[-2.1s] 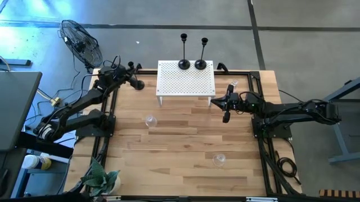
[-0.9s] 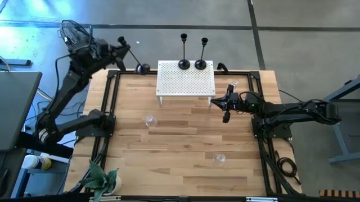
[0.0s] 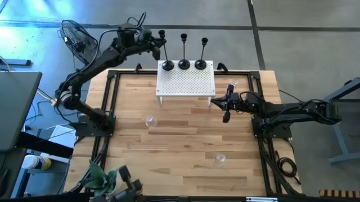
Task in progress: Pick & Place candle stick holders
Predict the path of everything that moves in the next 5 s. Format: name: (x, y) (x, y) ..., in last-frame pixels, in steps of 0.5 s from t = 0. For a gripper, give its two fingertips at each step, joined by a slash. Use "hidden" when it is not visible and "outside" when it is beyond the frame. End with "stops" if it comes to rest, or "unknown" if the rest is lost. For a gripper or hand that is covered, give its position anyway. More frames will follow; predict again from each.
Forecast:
robot's left gripper: (165, 40)/(165, 40) (166, 41)/(166, 42) (169, 43)/(169, 44) (169, 43)/(169, 44) (168, 43)/(169, 44) (162, 39)/(165, 45) (151, 60)/(153, 63) (164, 99)/(164, 100) (161, 100)/(161, 100) stops
robot's right gripper: (211, 100)/(211, 100) (211, 100)/(211, 100) (211, 100)/(211, 100) (211, 100)/(211, 100) (211, 100)/(211, 100) (211, 100)/(211, 100) (211, 100)/(211, 100) (215, 98)/(215, 98) (223, 96)/(223, 96) (233, 85)/(234, 85) (231, 83)/(237, 81)

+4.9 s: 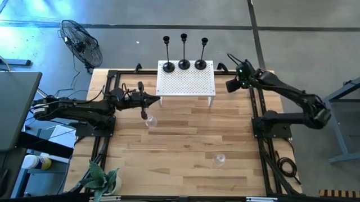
clear glass candle holder: (232, 87) (232, 87) (231, 87) (231, 86) (230, 84) (218, 72) hidden hidden (202, 77) stops
robot's right gripper: (232, 84)/(237, 82) (230, 82)/(239, 80) (229, 83)/(236, 81) (229, 83)/(234, 82) (230, 81)/(236, 81) (228, 72)/(234, 70) (204, 76)/(209, 72) (202, 75)/(206, 70) (201, 76)/(205, 72) (200, 75)/(206, 68) (209, 68)/(213, 63)

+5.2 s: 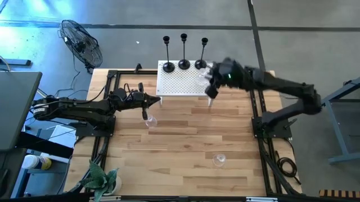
robot's left gripper: (161, 98)/(161, 98) (162, 98)/(162, 98) (159, 101)/(159, 101) (147, 113)/(147, 113) (147, 118)/(149, 122) (147, 110)/(152, 118) (150, 110)/(152, 120) (151, 111)/(153, 121) (149, 113)/(151, 123) stops
robot's right gripper: (205, 76)/(207, 74) (208, 92)/(208, 92) (214, 94)/(214, 94) stops

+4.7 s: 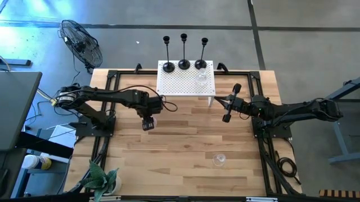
clear glass candle holder: (151, 122) (154, 117) (164, 91) (166, 86) (167, 81) stops
robot's left gripper: (150, 116)/(151, 121) (152, 110)/(153, 117) (159, 84)/(161, 90) (164, 75)/(167, 80) (167, 72)/(170, 78) (168, 72)/(171, 78) (168, 71)/(172, 77) (168, 59)/(171, 67) (175, 86)/(175, 87) (174, 107)/(174, 107) (161, 108)/(161, 108)
robot's right gripper: (214, 97)/(214, 97) (214, 97)/(214, 97) (214, 97)/(214, 97) (215, 97)/(215, 97) (215, 97)/(215, 97) (215, 97)/(215, 97) (215, 97)/(215, 97) (215, 97)/(215, 96) (214, 97)/(214, 97) (215, 93)/(215, 93) (221, 104)/(221, 104)

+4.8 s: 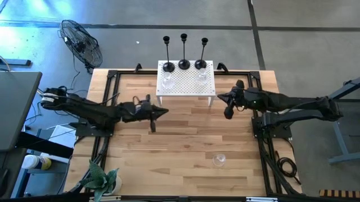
clear glass candle holder: (219, 160) (219, 160) (219, 160) hidden hidden hidden hidden (190, 99) (186, 80) stops
robot's left gripper: (169, 110)/(169, 110) (158, 107)/(158, 107) stops
robot's right gripper: (217, 96)/(217, 96) (223, 121)/(223, 121) (220, 144)/(222, 138) (220, 163)/(223, 151) (220, 165)/(221, 154) (220, 163)/(221, 156) (208, 141)/(208, 134) (192, 101)/(194, 95) (187, 81)/(188, 75) stops

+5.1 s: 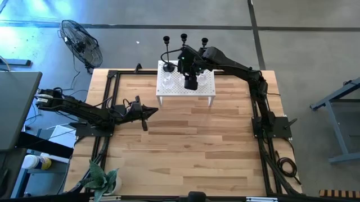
robot's right gripper: (186, 78)/(187, 72) (184, 76)/(185, 68) (188, 73)/(189, 65) (188, 71)/(189, 70) (189, 73)/(189, 73) (185, 73)/(185, 72) (185, 67)/(185, 67) (194, 75)/(194, 75) (189, 73)/(189, 73) (190, 78)/(190, 78) (185, 94)/(185, 94)

